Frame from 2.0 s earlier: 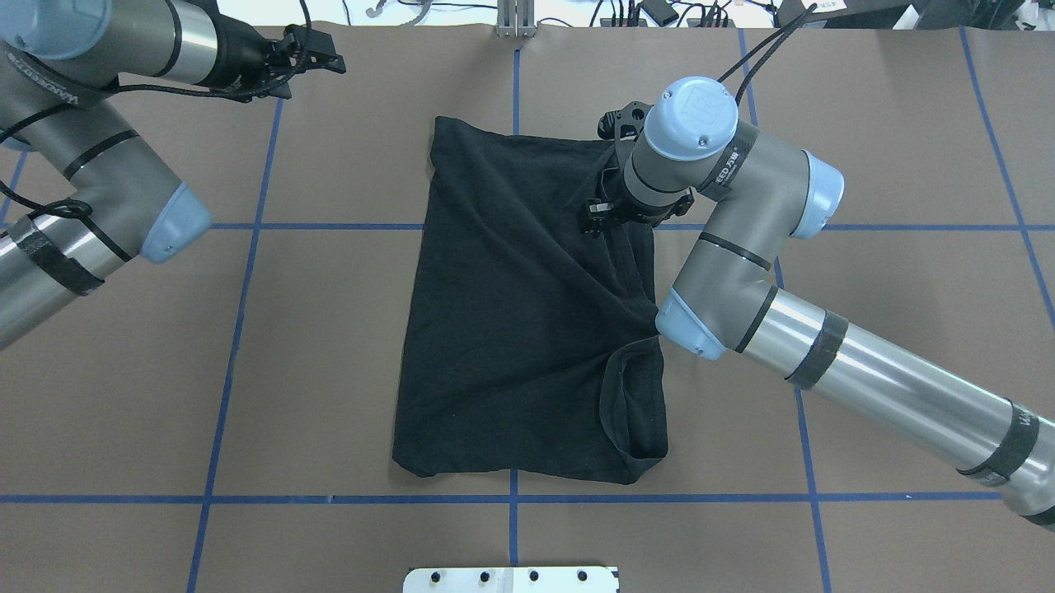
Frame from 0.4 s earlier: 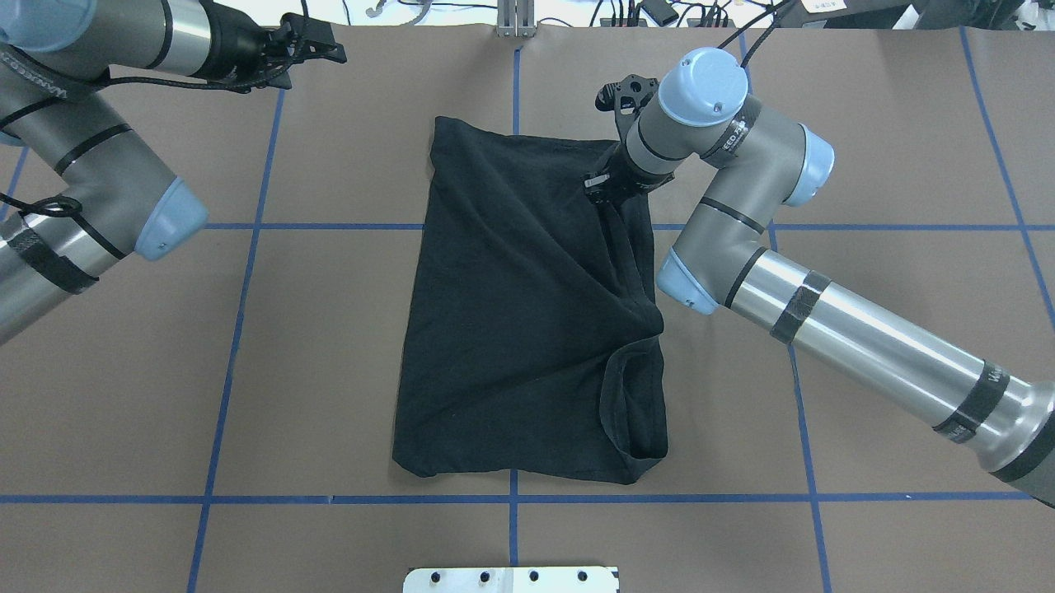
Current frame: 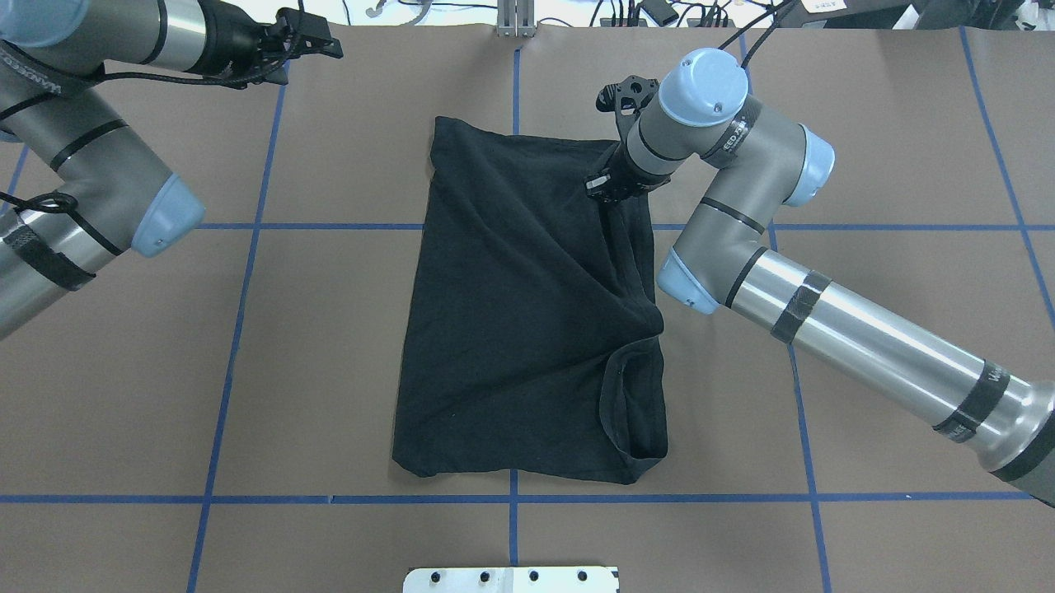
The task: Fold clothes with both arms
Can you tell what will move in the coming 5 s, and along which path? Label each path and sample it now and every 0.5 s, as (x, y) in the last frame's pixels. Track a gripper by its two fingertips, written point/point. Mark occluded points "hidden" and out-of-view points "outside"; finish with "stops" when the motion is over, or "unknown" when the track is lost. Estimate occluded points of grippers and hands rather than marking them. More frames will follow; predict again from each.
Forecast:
robot's left gripper: (288, 76)/(338, 52) (288, 76)/(339, 52) (289, 77)/(340, 53) (288, 79)/(338, 55) (283, 87)/(333, 63) (280, 110)/(329, 87) (278, 118)/(328, 94) stops
robot's right gripper: (607, 203)/(609, 203) (625, 191)/(625, 191) (668, 215)/(668, 215) (660, 202)/(679, 201) (617, 186)/(672, 202) (583, 271)/(641, 302) (552, 383)/(619, 401) (566, 426)/(634, 419) (585, 441)/(647, 419) (590, 446)/(650, 422) (602, 440)/(662, 418)

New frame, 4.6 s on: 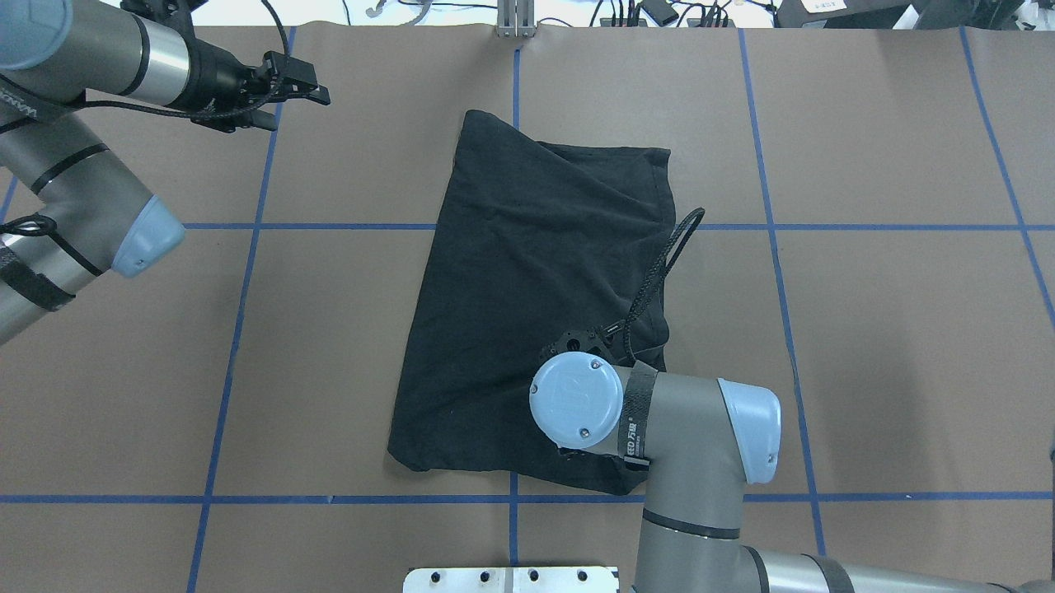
robot's left gripper: (277, 123)/(327, 99) (278, 122)/(328, 98) (281, 123)/(330, 99) (282, 122)/(331, 99) (299, 149)/(348, 128) (362, 285)/(411, 269) (388, 385)/(438, 373) (380, 410)/(431, 398) (385, 431)/(435, 420) (392, 437)/(437, 428) (418, 435)/(424, 434)
robot's right gripper: (591, 445)/(651, 421) (605, 440)/(665, 417) (638, 441)/(699, 421) (692, 451)/(756, 432) (674, 425)/(742, 410) (656, 364)/(725, 359) (646, 351)/(714, 349) (646, 347)/(715, 347) (648, 345)/(716, 345) stops

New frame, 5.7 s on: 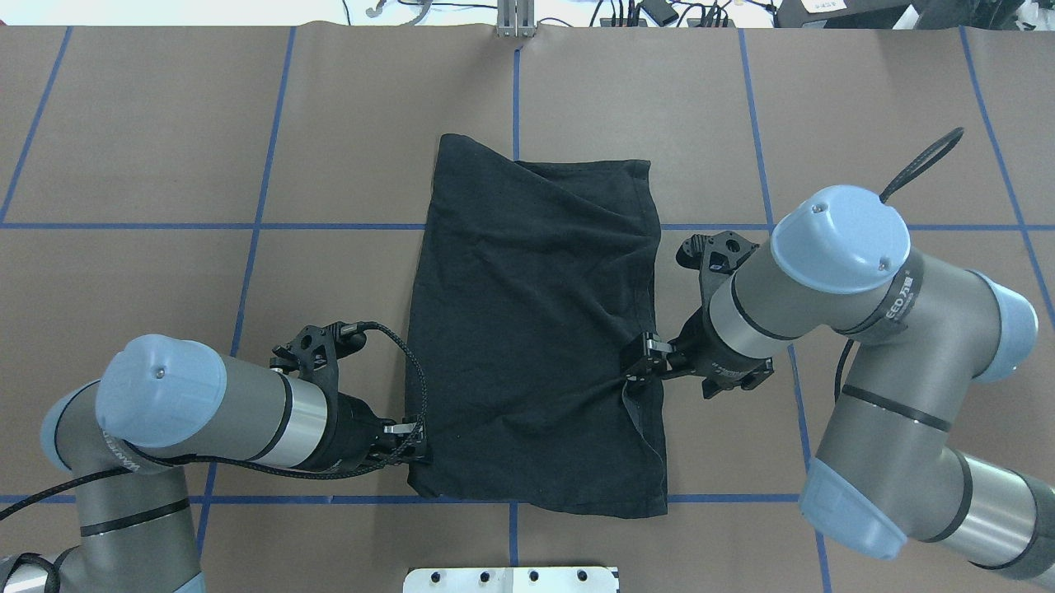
robot's right gripper: (632, 385)/(701, 391) (599, 448)/(666, 460) (599, 473)/(665, 486) (601, 476)/(665, 489) (601, 476)/(658, 488) (621, 482)/(633, 485) (618, 471)/(619, 471) (617, 473)/(617, 473) (627, 474)/(628, 474) (645, 511)/(646, 511) (650, 529)/(651, 529)

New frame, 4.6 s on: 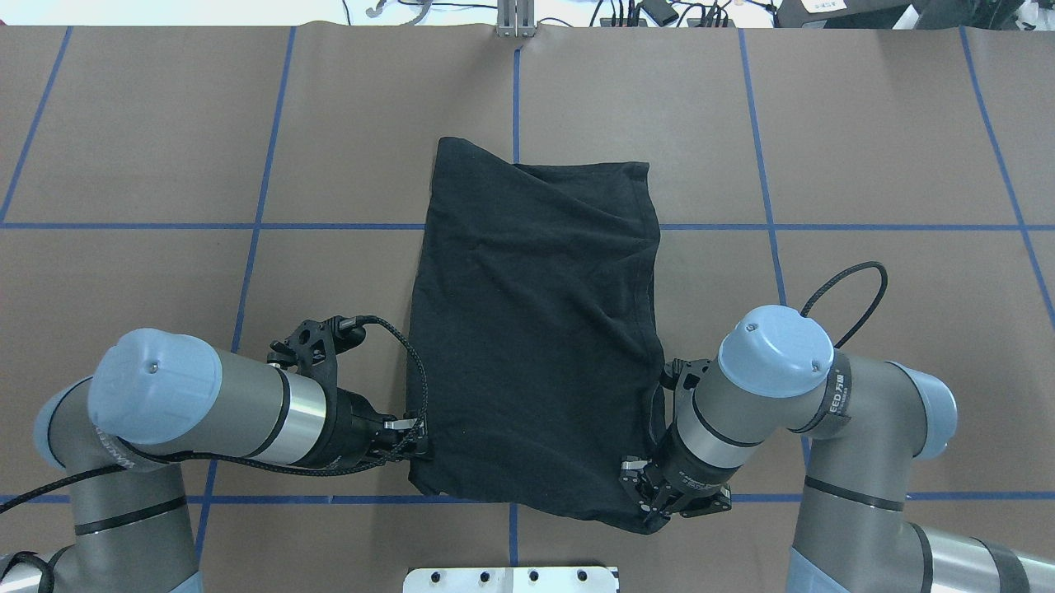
black T-shirt: (536, 339) (537, 344) (541, 315) (542, 284) (537, 255) (526, 240) (524, 227) (522, 216) (521, 204) stops
robot's left gripper: (430, 452)/(433, 451) (430, 455)/(433, 454) (439, 420)/(442, 418) (465, 307)/(467, 305) (452, 215)/(455, 213) (435, 184)/(437, 182) (445, 144)/(447, 142) (438, 124)/(440, 122) (454, 109)/(456, 107) (460, 96)/(462, 92) (441, 96)/(473, 52)
robot's right gripper: (646, 516)/(647, 516) (650, 526)/(651, 526) (660, 455)/(661, 455) (644, 356)/(644, 356) (624, 255)/(625, 255) (634, 182)/(635, 182) (630, 161)/(630, 161) (635, 152)/(636, 152) (641, 151)/(641, 152) (639, 143)/(658, 157) (631, 111)/(679, 149)

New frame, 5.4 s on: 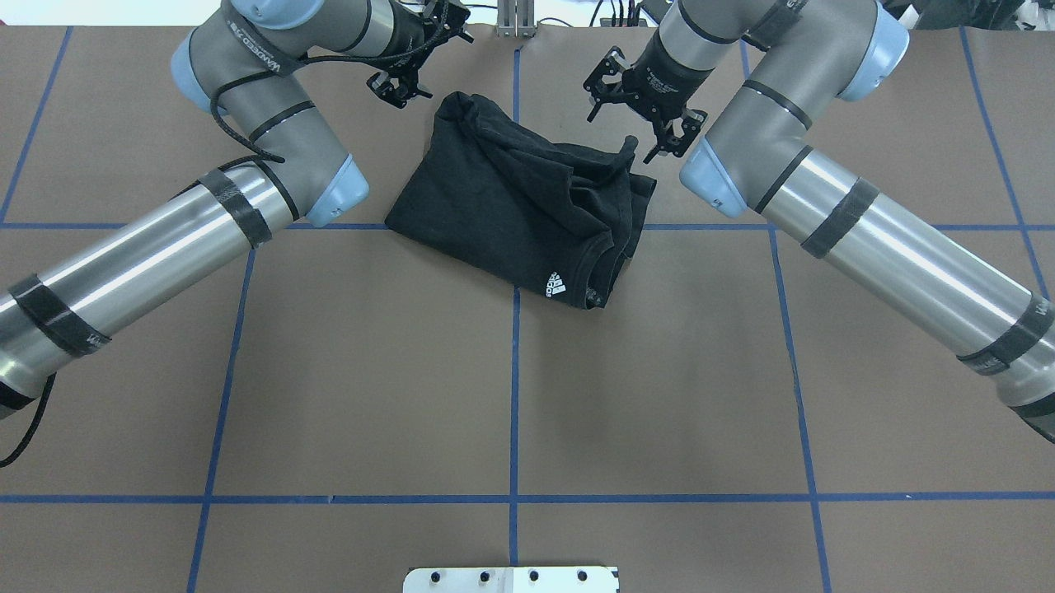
black T-shirt: (519, 198) (519, 198) (519, 198) (519, 198) (519, 196) (519, 193) (530, 189) (543, 186) (552, 183) stops
robot's left gripper: (427, 91)/(465, 41) (357, 115)/(400, 73) (299, 140)/(343, 103) (289, 138)/(332, 101) (287, 139)/(330, 102) (287, 138)/(331, 101) (289, 135)/(332, 98) (289, 136)/(332, 98) (292, 135)/(336, 97) (233, 139)/(281, 107) (71, 150)/(130, 142)
robot's right gripper: (591, 124)/(643, 160) (544, 157)/(603, 171) (539, 177)/(597, 175) (549, 189)/(580, 186) (578, 169)/(579, 169) (603, 155)/(604, 155) (636, 153)/(637, 153) (643, 161)/(644, 161) (642, 132)/(667, 130) (688, 71)/(746, 70) (834, 82)/(897, 69)

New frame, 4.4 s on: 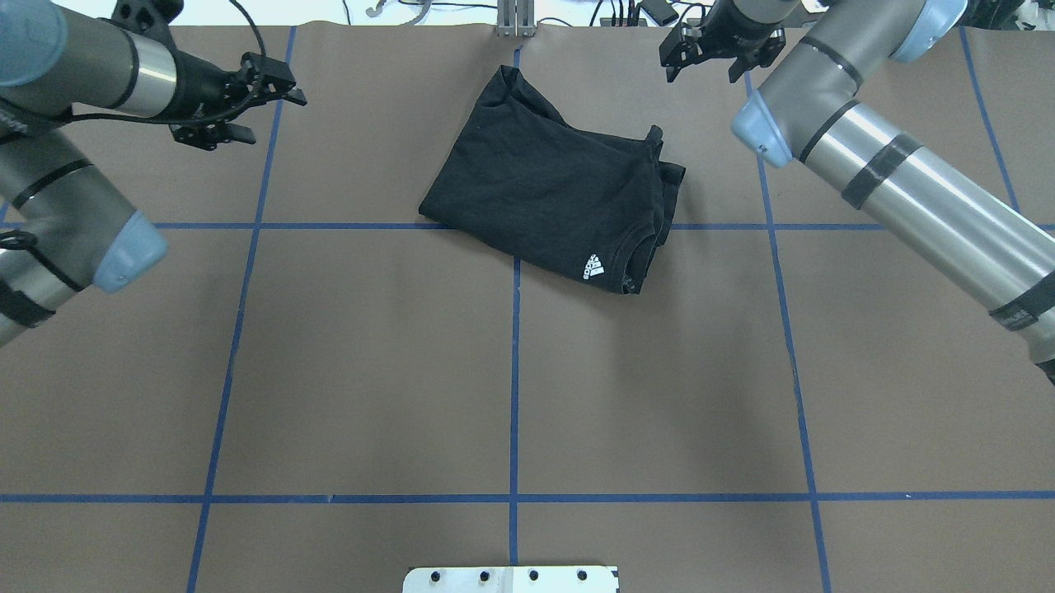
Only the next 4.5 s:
robot's left gripper: (253, 136)/(300, 102) (96, 150)/(152, 138) outside/(18, 154) outside outside outside outside outside outside outside
robot's right gripper: (674, 80)/(729, 79) (806, 75)/(870, 64) (962, 116)/(1023, 100) outside outside outside outside outside outside outside

